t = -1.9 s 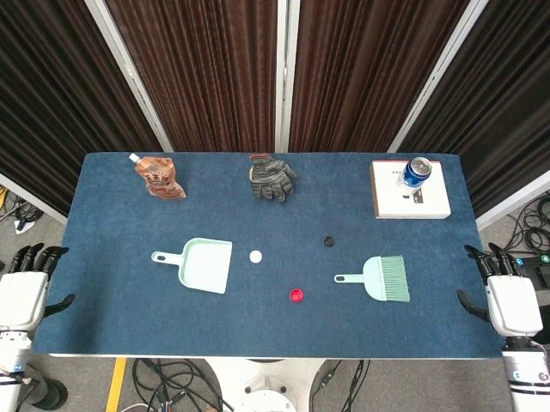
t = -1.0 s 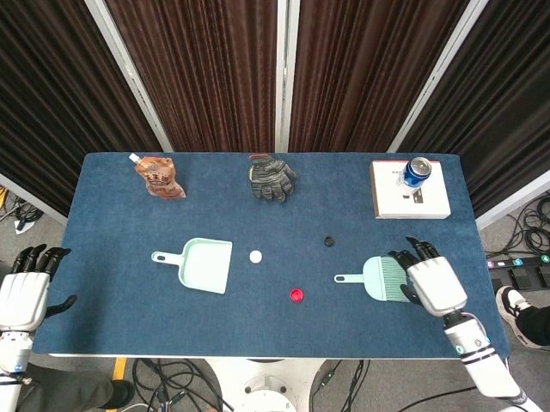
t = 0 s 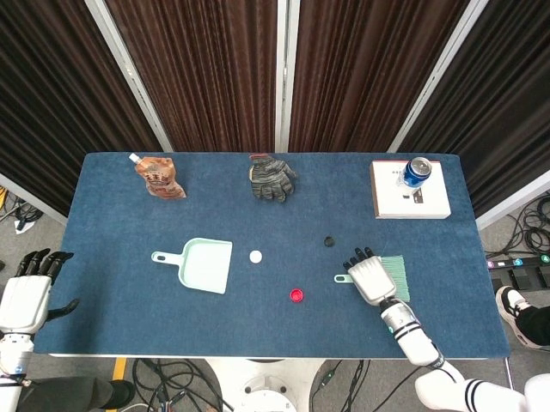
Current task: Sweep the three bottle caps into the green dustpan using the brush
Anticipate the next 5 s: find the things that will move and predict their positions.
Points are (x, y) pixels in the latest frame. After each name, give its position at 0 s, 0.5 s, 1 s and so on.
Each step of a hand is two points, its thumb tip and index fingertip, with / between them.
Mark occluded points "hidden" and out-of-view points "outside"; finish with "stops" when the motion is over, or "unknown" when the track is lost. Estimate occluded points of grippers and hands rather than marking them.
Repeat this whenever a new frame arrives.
green hand brush: (377, 278) (377, 278) (376, 274) (374, 238) (377, 230) (378, 237) (373, 240) (357, 241) (335, 240) (307, 247) (294, 253)
left robot hand: (78, 300)/(73, 254) (78, 300)/(73, 254) (88, 294)/(87, 251) (133, 275)/(141, 243) (159, 270)/(167, 242) (166, 268)/(173, 244) (168, 267)/(176, 243) (168, 266)/(177, 242) (169, 266)/(179, 241) (173, 264)/(183, 240) (174, 264)/(185, 240)
right robot hand: (355, 282)/(344, 264) (352, 282)/(342, 266) (353, 278)/(342, 260) (358, 241)/(350, 221) (362, 231)/(354, 211) (362, 237)/(356, 217) (357, 240)/(351, 221) (340, 242)/(334, 223) (321, 242)/(311, 224) (295, 251)/(285, 232) (288, 256)/(280, 238)

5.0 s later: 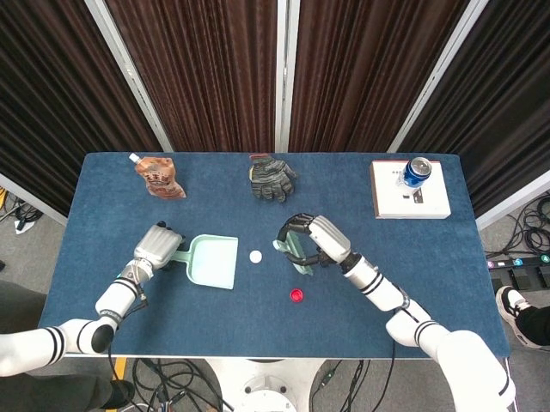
green dustpan: (205, 261) (210, 264) (218, 266) (227, 269) (230, 270) (230, 268) (231, 271) (233, 274) (235, 276) (238, 278) (242, 281)
green hand brush: (294, 253) (299, 262) (296, 266) (279, 264) (270, 263) (279, 265) (273, 268) (277, 278) (288, 288) (267, 279) (258, 271)
white bottle cap: (255, 257) (255, 257) (258, 257) hidden (274, 258) hidden hidden hidden (256, 275) hidden hidden
left robot hand: (174, 264)/(185, 240) (180, 266)/(191, 242) (188, 267)/(200, 244) (197, 268)/(210, 246) (200, 267)/(213, 246) (200, 266)/(213, 245) (201, 269)/(215, 247) (203, 272)/(216, 250) (204, 274)/(217, 252) (207, 276)/(220, 254) (211, 279)/(223, 256)
right robot hand: (288, 256)/(280, 238) (290, 265)/(282, 248) (284, 270)/(277, 253) (268, 266)/(262, 251) (260, 265)/(255, 249) (266, 267)/(261, 252) (261, 269)/(257, 255) (266, 279)/(262, 264) (277, 289)/(272, 274) (257, 280)/(252, 265) (249, 270)/(247, 255)

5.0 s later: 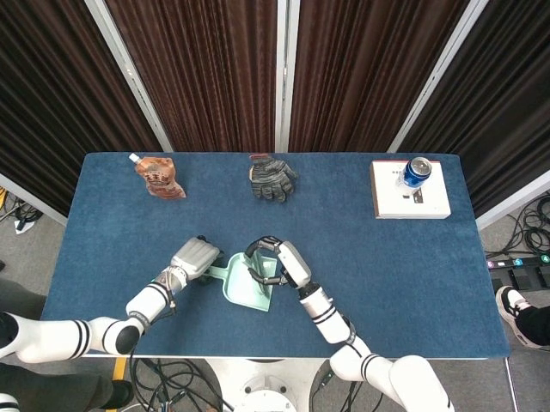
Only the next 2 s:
green hand brush: (258, 271) (275, 261) (309, 260) (333, 261) (336, 261)
left robot hand: (211, 279)/(223, 256) (207, 273)/(221, 248) (188, 258)/(198, 230) (150, 247)/(155, 216) (113, 245)/(114, 212)
right robot hand: (249, 270)/(247, 255) (267, 260)/(265, 246) (301, 264)/(293, 248) (347, 261)/(334, 236) (382, 251)/(368, 212)

